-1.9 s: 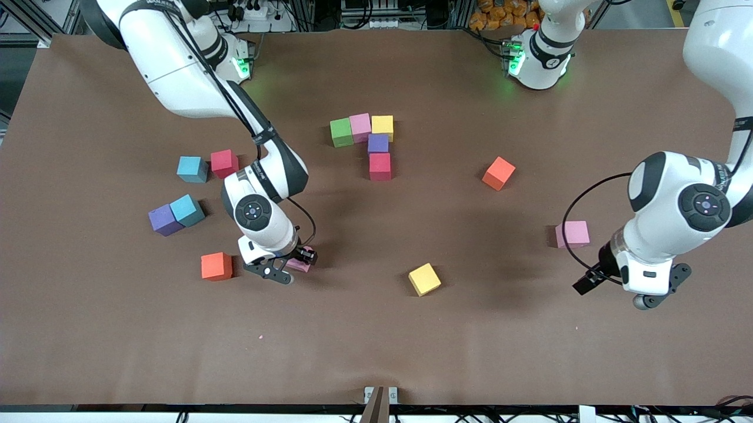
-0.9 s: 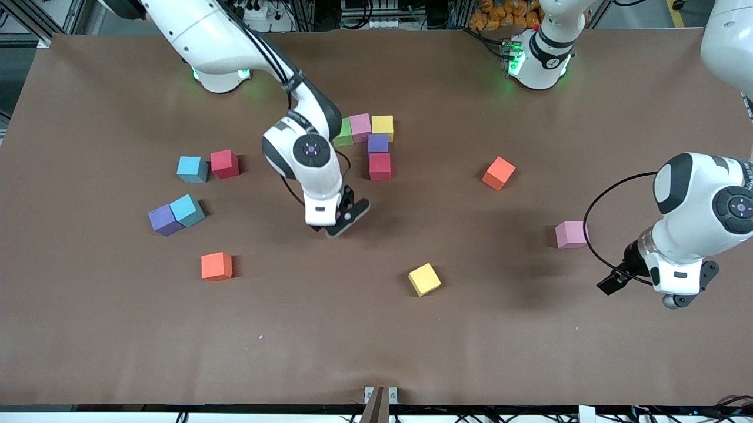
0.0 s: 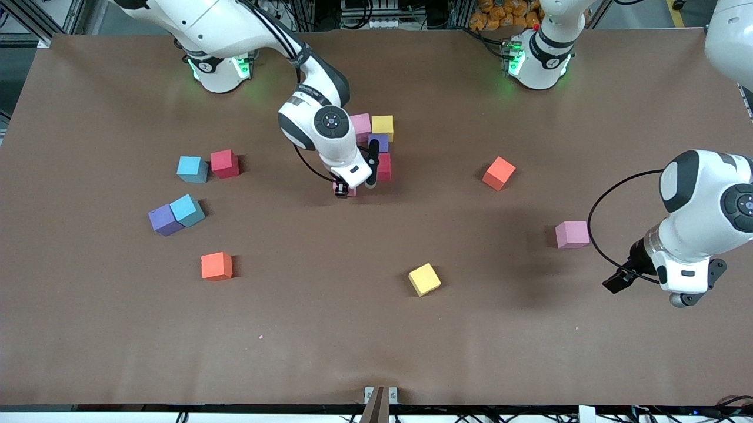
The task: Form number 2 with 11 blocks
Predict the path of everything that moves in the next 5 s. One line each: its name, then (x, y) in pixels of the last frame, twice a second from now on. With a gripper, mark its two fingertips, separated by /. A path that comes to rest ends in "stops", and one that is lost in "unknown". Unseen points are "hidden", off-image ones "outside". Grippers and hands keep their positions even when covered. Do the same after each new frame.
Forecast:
pink block: (345, 186) (350, 180) (356, 174) (358, 170) (358, 168) stops
pink block: (572, 234) (572, 234) (572, 234) (572, 234) (572, 234) (572, 234) (572, 234) (572, 234) (572, 235) (556, 241) (521, 250)
robot's left gripper: (609, 286)/(631, 262) (605, 284)/(628, 260) (583, 265)/(608, 245) (577, 245)/(604, 233) (570, 240)/(600, 233) (565, 237)/(596, 232) (562, 237)/(592, 233) (563, 237)/(593, 234) (563, 238)/(584, 235) (553, 246)/(569, 239) (518, 257)/(532, 246)
robot's right gripper: (345, 193)/(347, 174) (355, 183)/(356, 165) (358, 180)/(358, 162) (359, 178)/(359, 160) (360, 178)/(360, 157) (360, 177)/(360, 150) (356, 172)/(356, 144) (321, 190)/(327, 160) (237, 236)/(252, 205) (213, 260)/(222, 229) (213, 271)/(218, 240)

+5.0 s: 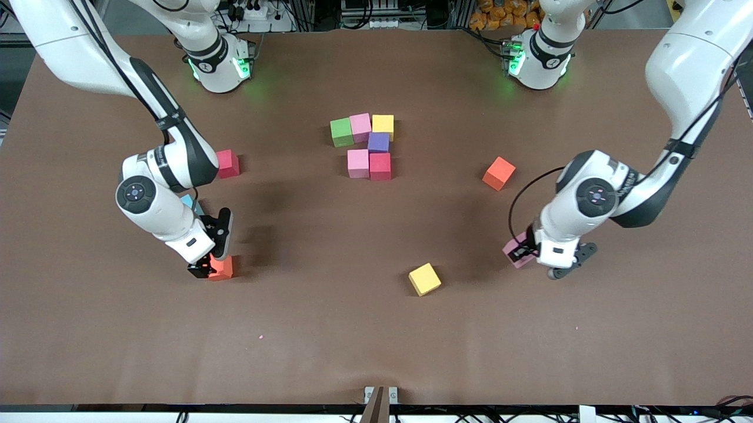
pink block: (520, 250) (457, 234) (395, 206) (358, 188) (342, 182) (334, 175) (331, 169) (330, 163) (331, 165) (332, 162) (333, 154)
orange block: (216, 267) (218, 267) (217, 268) (211, 274) (196, 274) (191, 269) (190, 267) stops
robot's left gripper: (516, 257)/(530, 246) (455, 241)/(469, 229) (383, 203)/(399, 194) (345, 190)/(363, 183) (327, 183)/(345, 178) (324, 176)/(341, 173) (320, 169)/(338, 167) (318, 161)/(335, 157) (319, 167)/(335, 160) (320, 164)/(335, 157) (324, 154)/(338, 147)
robot's right gripper: (212, 271)/(218, 240) (213, 282)/(218, 252) (211, 287)/(216, 258) (205, 287)/(208, 268) (185, 289)/(190, 270) (180, 278)/(186, 258) stops

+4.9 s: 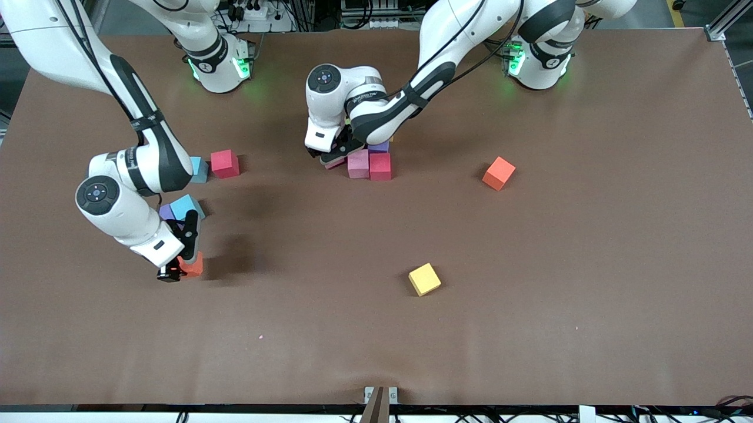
pink block: (333, 155) (335, 151) (335, 149) (333, 149) (328, 155) (331, 164) (333, 168) stops
robot's left gripper: (322, 156)/(337, 149) (326, 152)/(341, 145) (327, 148)/(342, 141) (324, 152)/(339, 144) (317, 158)/(330, 147) (327, 171)/(332, 156) (330, 176)/(333, 161) stops

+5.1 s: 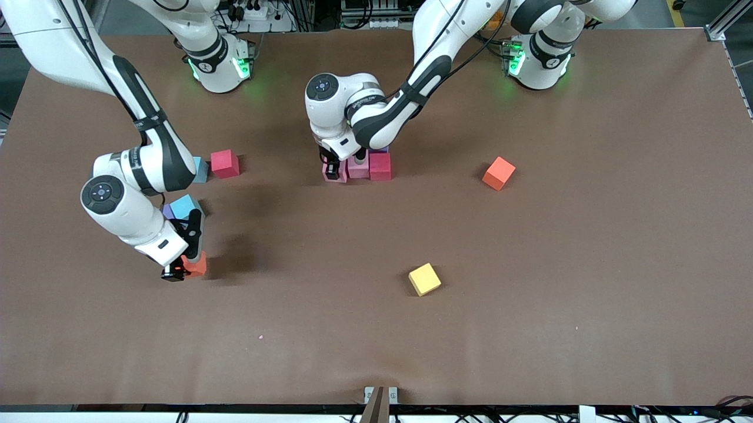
orange block: (192, 263) (200, 263) (221, 260) (255, 245) (289, 230) (318, 215) (335, 203) (335, 191) stops
robot's left gripper: (335, 176)/(337, 161) (337, 175)/(339, 150) (336, 169)/(338, 142) (382, 212)/(382, 180) (441, 254)/(438, 220) (502, 280)/(494, 243) (568, 296)/(554, 259) (568, 298)/(554, 261) (557, 302)/(546, 265) (536, 307)/(535, 272) (516, 308)/(520, 274)
robot's right gripper: (186, 274)/(188, 255) (191, 274)/(192, 255) (215, 271)/(217, 252) (238, 260)/(246, 241) (275, 238)/(289, 223) (303, 216)/(322, 209) (323, 201)/(342, 202) (324, 188)/(342, 191) stops

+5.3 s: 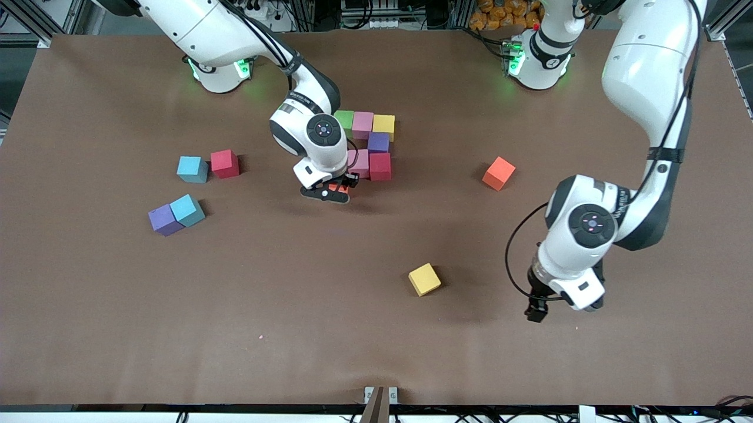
robot's left gripper: (530, 314)/(532, 279) (563, 316)/(559, 278) (566, 315)/(563, 277) stops
robot's right gripper: (326, 184)/(344, 187) (326, 184)/(344, 187) (326, 184)/(344, 187) (322, 182)/(347, 187) (312, 188)/(342, 194) (274, 197)/(307, 202) (218, 210)/(253, 208) (187, 224)/(219, 212) (154, 230)/(178, 206) (156, 231)/(157, 201) (170, 228)/(157, 202)

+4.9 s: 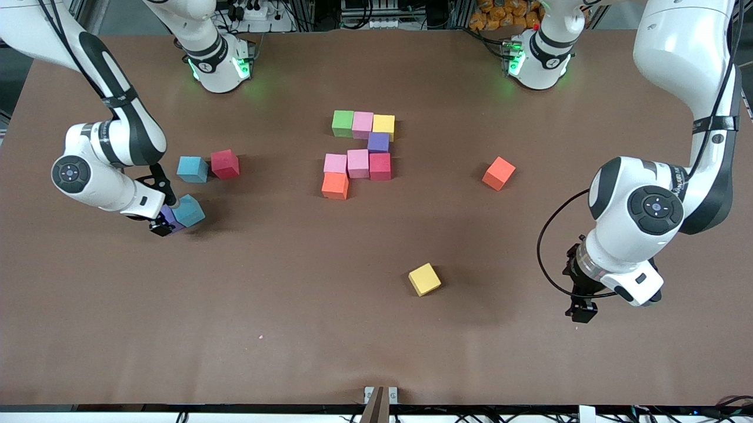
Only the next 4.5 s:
purple block: (169, 219) (169, 219) (167, 219) (158, 220) (181, 232) (241, 230) (301, 224) (324, 222) (329, 220) (332, 217)
robot's left gripper: (571, 314)/(567, 276) (571, 314)/(567, 276) (571, 313)/(567, 276) (576, 313)/(572, 276) (543, 310)/(548, 275) (504, 313)/(518, 283) (464, 312)/(478, 285) (477, 319)/(481, 287) (523, 334)/(512, 300) (517, 332)/(497, 299)
robot's right gripper: (170, 227)/(158, 201) (168, 234)/(154, 210) (168, 231)/(157, 210) (158, 231)/(151, 215) (173, 245)/(174, 226) (226, 240)/(236, 221) (294, 224)/(311, 211) (317, 219)/(336, 217) (319, 214)/(337, 216) (325, 210)/(342, 212)

